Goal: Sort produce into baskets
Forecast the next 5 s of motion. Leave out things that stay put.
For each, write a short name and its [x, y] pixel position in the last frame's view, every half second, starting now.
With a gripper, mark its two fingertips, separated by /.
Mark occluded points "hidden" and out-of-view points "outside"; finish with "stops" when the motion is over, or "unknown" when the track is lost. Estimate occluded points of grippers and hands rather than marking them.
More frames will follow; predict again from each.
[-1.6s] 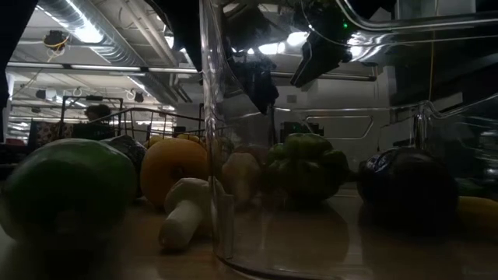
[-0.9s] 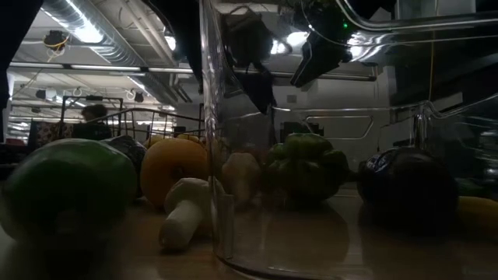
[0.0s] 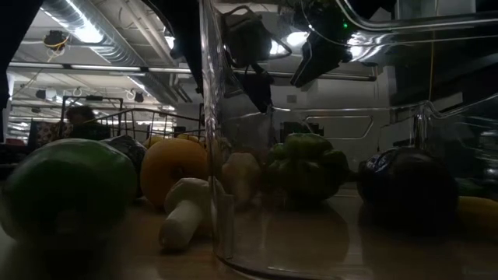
red bell pepper: hidden hidden [192, 82] [169, 101] [145, 121] [135, 129] [135, 130] [136, 131] [138, 133] [171, 111] [236, 62]
robot's left gripper: [243, 156]/[257, 159] [242, 109]/[257, 104] [195, 77]/[207, 73] [158, 91]/[166, 94] [143, 108]/[150, 114] [145, 109]/[154, 115] [144, 109]/[154, 115] [142, 111]/[150, 117] [130, 124]/[136, 135] [156, 106]/[166, 110] [223, 63]/[238, 39]
robot's right gripper: [296, 82]/[293, 80] [298, 83]/[294, 82] [299, 83]/[294, 82] [299, 78]/[292, 81] [299, 78]/[292, 81] [301, 68]/[289, 76] stops

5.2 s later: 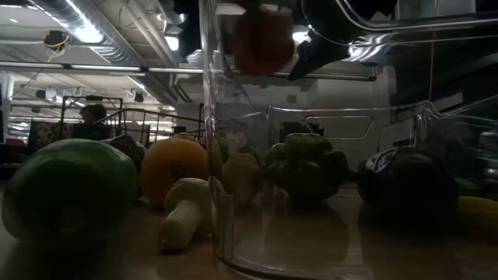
red bell pepper: [263, 43] [303, 74] [330, 113] [356, 152] [339, 155] [325, 156] stops
orange: [177, 173] [177, 173] [177, 173] [177, 173] [177, 173] [176, 173] [175, 173] [176, 173] [187, 135] [188, 94] [174, 90]
robot's left gripper: [245, 55]/[261, 20] [280, 82]/[301, 36] [276, 90]/[296, 31] [239, 63]/outside [205, 122]/[191, 92] [194, 139]/[162, 117] [193, 172]/[159, 167] [192, 172]/[166, 169] [201, 145]/[190, 130] [193, 91]/[195, 79] [170, 92]/[178, 90]
robot's right gripper: [301, 68]/[289, 76] [301, 68]/[289, 76] [301, 68]/[289, 76] [301, 68]/[290, 76] [302, 68]/[290, 76] [302, 68]/[290, 76] [302, 68]/[290, 76] [302, 68]/[290, 76] [302, 68]/[290, 76] [300, 68]/[289, 76] [288, 99]/[279, 102]

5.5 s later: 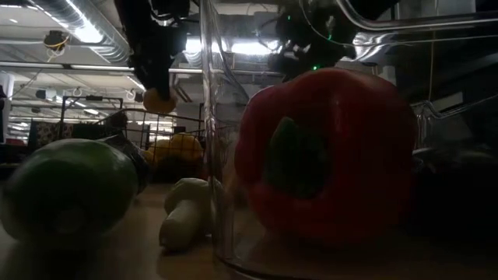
orange: [160, 100] [148, 140] stops
robot's left gripper: [159, 99]/[168, 99] [159, 99]/[169, 99] [158, 99]/[171, 98] [158, 99]/[171, 98] [158, 99]/[171, 98] [158, 99]/[171, 98] [158, 99]/[171, 98] [158, 99]/[171, 98] [158, 83]/[170, 77] [152, 66]/[162, 46] [126, 79]/[134, 55]
robot's right gripper: [270, 126]/[270, 121] [262, 135]/[272, 136] [264, 162]/[276, 160] [267, 177]/[277, 174] [272, 170]/[276, 169] [282, 126]/[284, 129] [283, 76]/[281, 82] [295, 61]/[290, 69] [291, 67]/[287, 74] [289, 70]/[286, 76] [301, 53]/[289, 73]

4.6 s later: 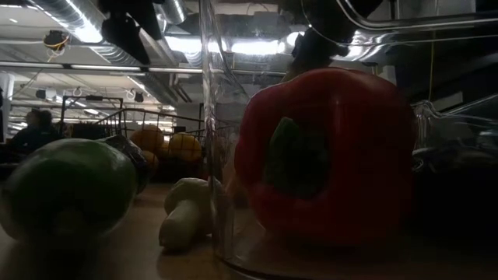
dark green cucumber: hidden hidden hidden hidden hidden hidden hidden [136, 180] [157, 157] [192, 117] [227, 78]
robot's left gripper: [150, 64]/[159, 41] [112, 92]/[123, 71] [104, 145]/[117, 125] [109, 180]/[124, 168] [110, 189]/[123, 183] [119, 181]/[127, 175] [141, 160]/[147, 152] [147, 166]/[153, 161] [146, 189]/[153, 188] [164, 168]/[169, 164] [248, 71]/[252, 53]
robot's right gripper: [293, 65]/[288, 73] [300, 54]/[288, 73] [296, 59]/[286, 76] [295, 59]/[285, 76] [295, 59]/[285, 76] [295, 59]/[285, 76] [295, 59]/[285, 76] [295, 58]/[285, 76] [292, 56]/[283, 74] [293, 56]/[283, 74] [288, 63]/[281, 77]

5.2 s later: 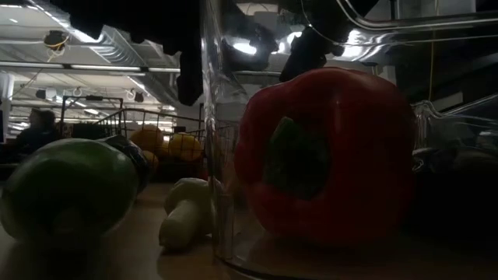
red bell pepper: [325, 156] [325, 156] [325, 156] [325, 156] [325, 156] [325, 156] [319, 157] [308, 158] [301, 157] [284, 156] [280, 156]
dark green cucumber: [241, 62] [244, 63] [247, 64] [294, 67] [329, 69] [320, 72] [315, 82] hidden hidden [342, 84] [329, 70]
clear plastic bin: [354, 140] [354, 140] [354, 140] [354, 140] [354, 140] [354, 140] [351, 140] [345, 140] [341, 139] [329, 137] [327, 137]
white mushroom: [191, 212] [191, 212] [191, 212] [191, 212] [191, 212] [191, 212] [187, 212] [178, 211] [172, 211] [158, 208] [155, 207]
robot's left gripper: [264, 61]/[268, 41] [278, 60]/[282, 28] [279, 64]/[284, 27] [276, 86]/[283, 57] [275, 100]/[283, 78] [269, 114]/[277, 95] [263, 122]/[272, 105] [259, 128]/[268, 112] [259, 129]/[267, 113] [260, 113]/[267, 97] [239, 95]/[243, 80]
robot's right gripper: [286, 64]/[280, 77] [285, 64]/[280, 77] [286, 65]/[279, 77] [304, 95]/[291, 94] [317, 124]/[300, 120] [308, 152]/[288, 146] [295, 163]/[273, 154] [297, 182]/[277, 174] [305, 177]/[295, 173] [306, 127]/[297, 121] [308, 92]/[298, 83]

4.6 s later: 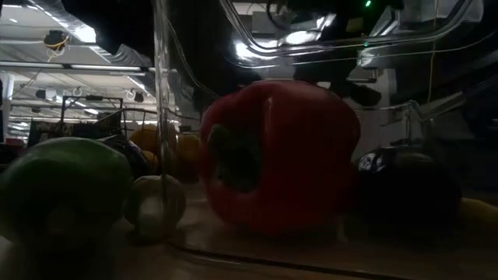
dark green cucumber: [342, 84] [325, 66] [320, 55] [331, 51] [411, 124] stops
robot's left gripper: [260, 104]/[267, 88] [232, 92]/[236, 76] [227, 86]/[231, 68] [227, 87]/[232, 68] [227, 87]/[232, 69] [227, 87]/[231, 69] [225, 91]/[229, 74] [225, 91]/[230, 74] [225, 91]/[230, 74] [224, 91]/[229, 75] [212, 105]/[215, 92]
robot's right gripper: [307, 117]/[298, 110] [309, 87]/[299, 78] [324, 55]/[308, 43] [336, 53]/[313, 39] [323, 60]/[290, 34] [284, 100]/[273, 93] [260, 140]/[257, 138] [263, 173]/[261, 166] [267, 178]/[266, 174] [277, 152]/[276, 151] [281, 73]/[277, 73]

